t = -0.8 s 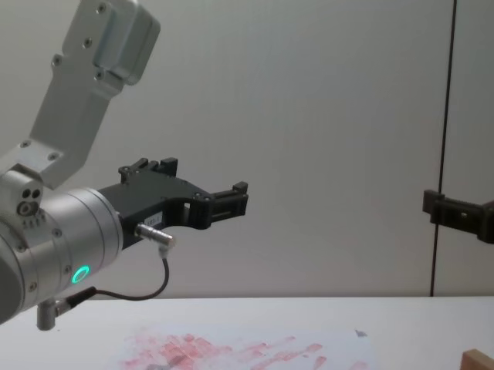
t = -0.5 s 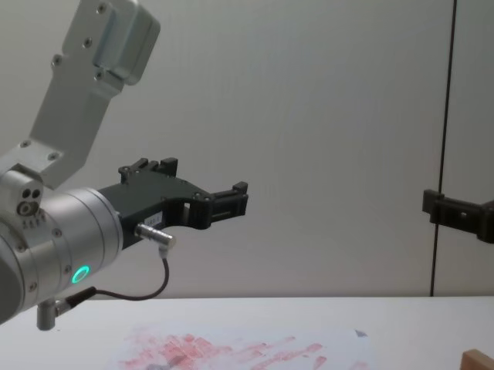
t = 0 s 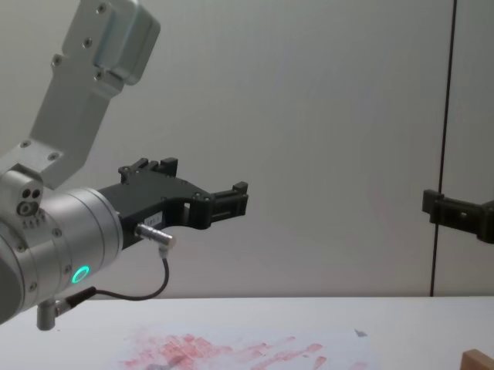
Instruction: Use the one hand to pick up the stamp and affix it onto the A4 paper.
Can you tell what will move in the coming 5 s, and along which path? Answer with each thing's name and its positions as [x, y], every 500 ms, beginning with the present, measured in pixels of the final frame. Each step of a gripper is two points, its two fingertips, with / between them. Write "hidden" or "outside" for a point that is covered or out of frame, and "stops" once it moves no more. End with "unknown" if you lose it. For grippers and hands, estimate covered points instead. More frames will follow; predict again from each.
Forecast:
wooden stamp: [479, 364] [479, 364] [479, 364] [479, 364] [479, 364] [479, 364] [484, 364] [483, 363] [456, 319] [375, 269] [327, 302]
right gripper: [428, 200]/[492, 183] [430, 205]/[492, 188] outside outside outside outside outside [468, 368]/[492, 368] [436, 322]/[464, 316] [355, 272]/[382, 267] [310, 309]/[336, 302]

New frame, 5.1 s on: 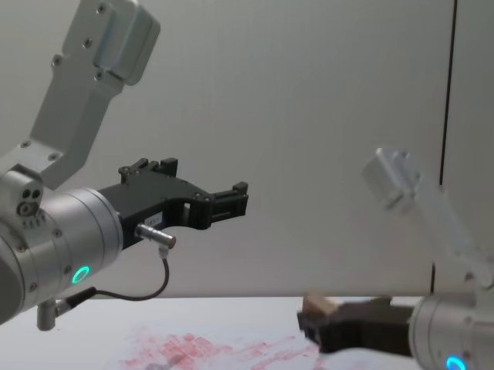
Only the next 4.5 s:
wooden stamp: [320, 313] [316, 362] [315, 368] [316, 326] [373, 280] [458, 286] [491, 321] [488, 351] [485, 364] [485, 365]
right gripper: [303, 321]/[329, 313] [300, 368]/[326, 363] [299, 368]/[325, 368] [301, 331]/[325, 327] [358, 285]/[381, 279] [444, 291]/[464, 285] [480, 328]/[492, 322] [474, 356]/[492, 350] outside outside

